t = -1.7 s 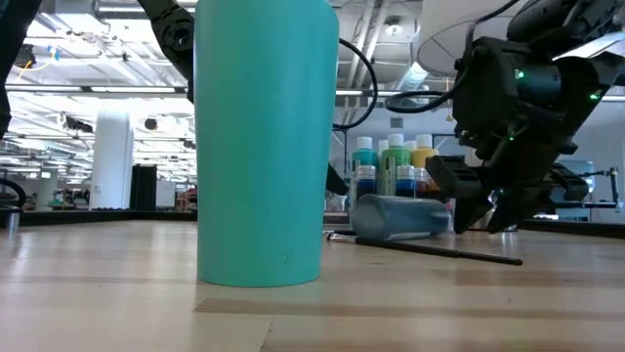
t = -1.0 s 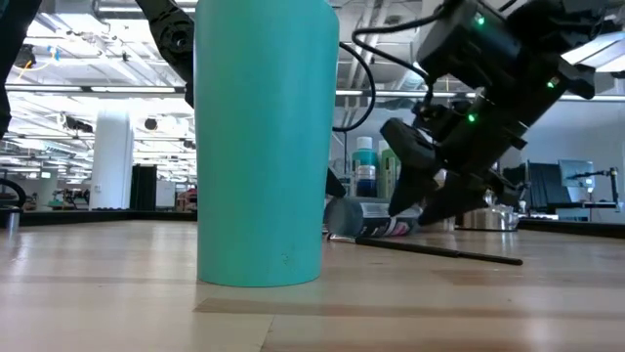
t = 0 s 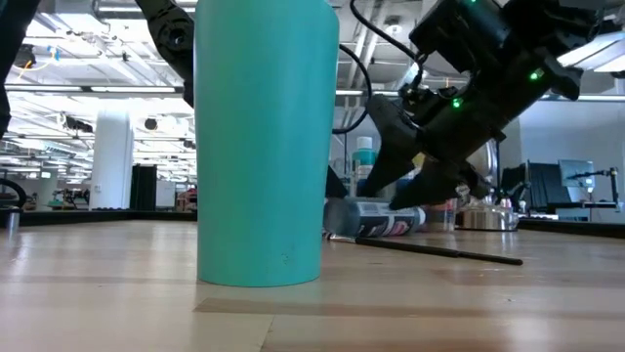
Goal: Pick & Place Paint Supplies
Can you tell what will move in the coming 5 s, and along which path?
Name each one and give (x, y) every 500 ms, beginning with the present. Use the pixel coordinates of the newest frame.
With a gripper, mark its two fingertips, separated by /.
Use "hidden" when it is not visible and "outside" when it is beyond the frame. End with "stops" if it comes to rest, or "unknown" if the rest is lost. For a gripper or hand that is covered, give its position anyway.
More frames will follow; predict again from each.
black paint bottle: (373, 217) (368, 218) (367, 218) (371, 217) (373, 217) (367, 217) (366, 217) (364, 180) (353, 114) hidden hidden
robot's left gripper: (338, 187)/(341, 186) (337, 185)/(341, 186) (330, 190)/(335, 191) (327, 207)/(331, 210) (325, 209)/(327, 210) (321, 214)/(323, 216) (322, 212)/(324, 214) (319, 194)/(320, 195) (292, 84)/(291, 76) outside outside
robot's right gripper: (365, 193)/(391, 206) (346, 209)/(370, 222) (350, 195)/(374, 209) (368, 173)/(391, 188) (375, 179)/(397, 192) (375, 179)/(397, 192) (376, 180)/(399, 193) (407, 61)/(425, 81) (411, 18)/(431, 43) outside outside

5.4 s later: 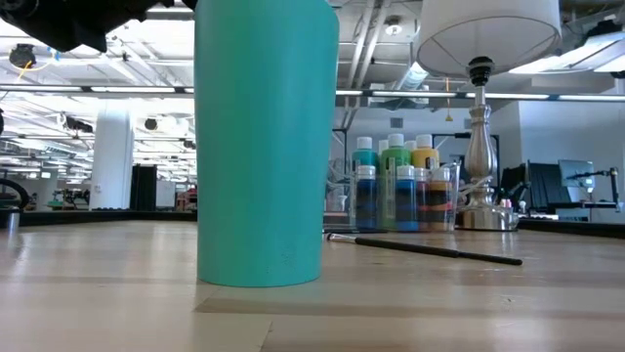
robot's left gripper: outside outside outside (264, 22)/outside (257, 22)/(245, 4) outside outside outside outside (319, 3)/outside (349, 60)/(351, 56)
robot's right gripper: outside outside outside outside outside outside/(290, 9) (274, 25)/(288, 42) (277, 13)/(292, 31) (277, 9)/(295, 30) outside outside

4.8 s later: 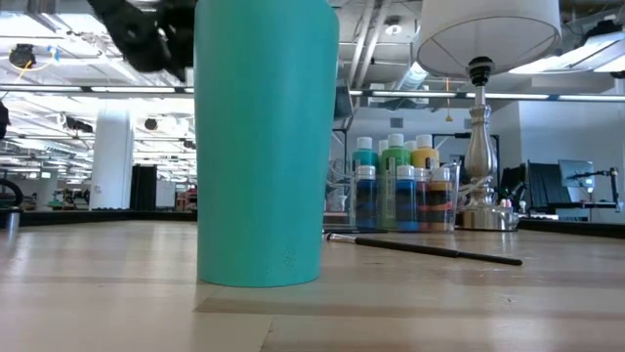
black paint bottle: (329, 74) (355, 94) (353, 107) (347, 116) (345, 119) (344, 121) (353, 139) (365, 156) (368, 163) (368, 169) (370, 178)
small dark blue paint bottle: (366, 198) (366, 198) (366, 198) (366, 198) (366, 198) (366, 198) (375, 198) (383, 198) stops
robot's left gripper: (327, 33)/(328, 29) (358, 69)/(363, 67) (356, 82)/(361, 81) (351, 91)/(356, 91) (345, 107)/(349, 107) (345, 103)/(349, 102) (356, 98)/(359, 97) (374, 134)/(378, 133) (371, 138)/(376, 137) (370, 141)/(376, 140) (371, 157)/(378, 157)
robot's right gripper: outside outside outside (412, 43)/(436, 41) (316, 69)/(332, 75) (338, 77)/(347, 93) (370, 92)/(371, 111) (392, 110)/(390, 128) (395, 118)/(394, 135) (395, 122)/(394, 138) (394, 126)/(394, 141)

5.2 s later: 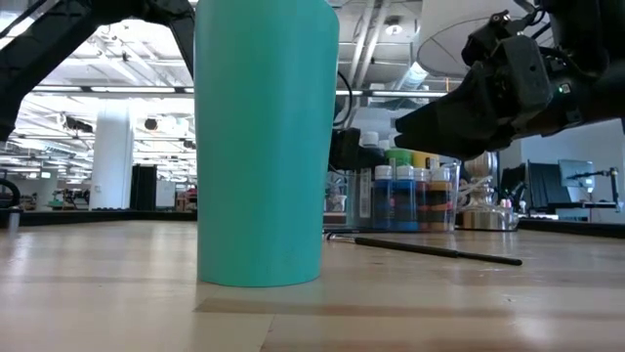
robot's left gripper: (371, 158)/(378, 157) (366, 159)/(376, 159) (366, 149)/(377, 149) (361, 152)/(372, 154) (346, 149)/(354, 151) (338, 159)/(344, 159) (339, 165)/(345, 165) (352, 169)/(357, 170) (344, 160)/(349, 161) (325, 89)/(328, 86) (307, 77)/(307, 74)
robot's right gripper: (396, 128)/(395, 143) (397, 128)/(396, 143) (397, 128)/(396, 142) (397, 127)/(396, 142) (397, 126)/(396, 142) (394, 128)/(394, 144) (394, 129)/(394, 144) (396, 134)/(396, 148) (392, 124)/(392, 141) (406, 26)/(401, 61) (407, 18)/(403, 51)

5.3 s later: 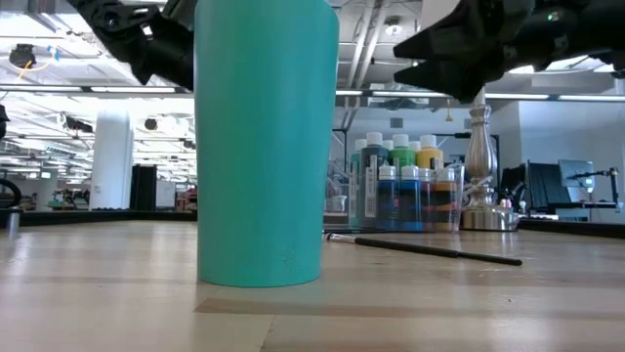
robot's left gripper: (292, 109)/(291, 107) (292, 108)/(291, 104) (295, 101)/(295, 96) (291, 103)/(289, 96) (291, 95)/(288, 88) stops
robot's right gripper: (395, 51)/(395, 75) (386, 72)/(383, 105) (356, 147)/(365, 169) (346, 137)/(357, 159) (346, 151)/(357, 177) (356, 192)/(367, 207) (383, 120)/(383, 141) outside outside outside outside

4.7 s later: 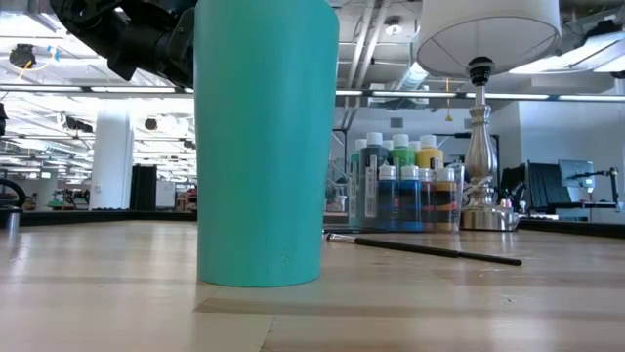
robot's right gripper: outside outside outside (374, 107)/(374, 107) (387, 145)/(387, 145) (358, 197)/(358, 197) (349, 206)/(352, 207) (346, 204)/(356, 209) (325, 214)/(338, 219) (333, 224)/(346, 228) (335, 229)/(348, 232)

